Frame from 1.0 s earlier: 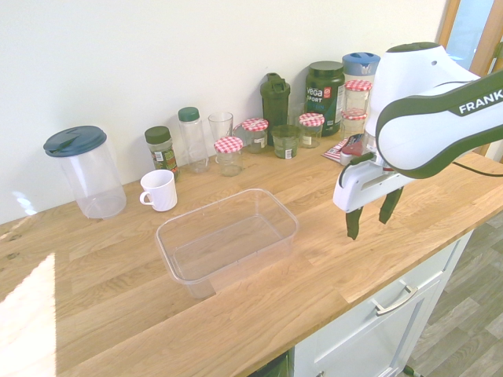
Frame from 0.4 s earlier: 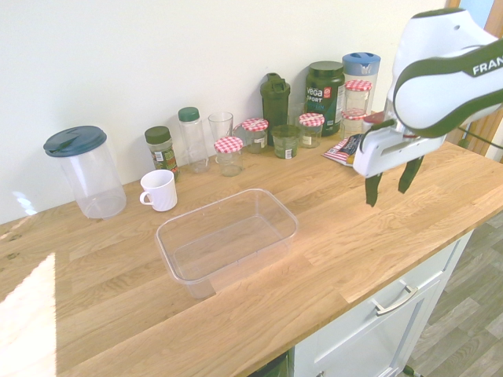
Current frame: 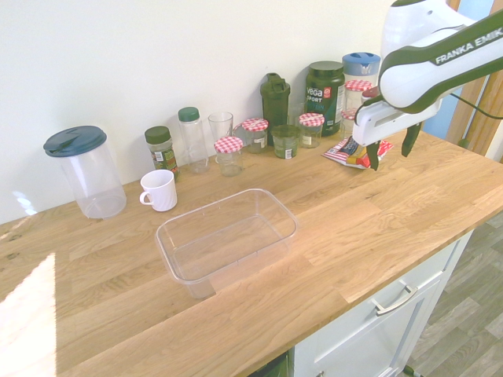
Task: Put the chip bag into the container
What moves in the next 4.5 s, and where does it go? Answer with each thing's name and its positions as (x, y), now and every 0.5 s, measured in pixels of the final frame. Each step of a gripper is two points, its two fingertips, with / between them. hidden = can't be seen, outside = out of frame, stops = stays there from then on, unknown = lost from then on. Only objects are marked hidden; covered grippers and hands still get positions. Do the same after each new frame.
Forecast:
red striped chip bag: (358, 152) (358, 152) (358, 152) (358, 152) (358, 152) (344, 152) (320, 154) (296, 155) (247, 197) (233, 221)
robot gripper: (375, 170)/(405, 156) (368, 164)/(396, 151) (365, 169)/(390, 155) (367, 170)/(383, 160) (370, 168)/(377, 164) (358, 160)/(361, 158) (335, 149)/(339, 147) (313, 137)/(317, 135) (255, 175)/(260, 173) (233, 201)/(238, 198)

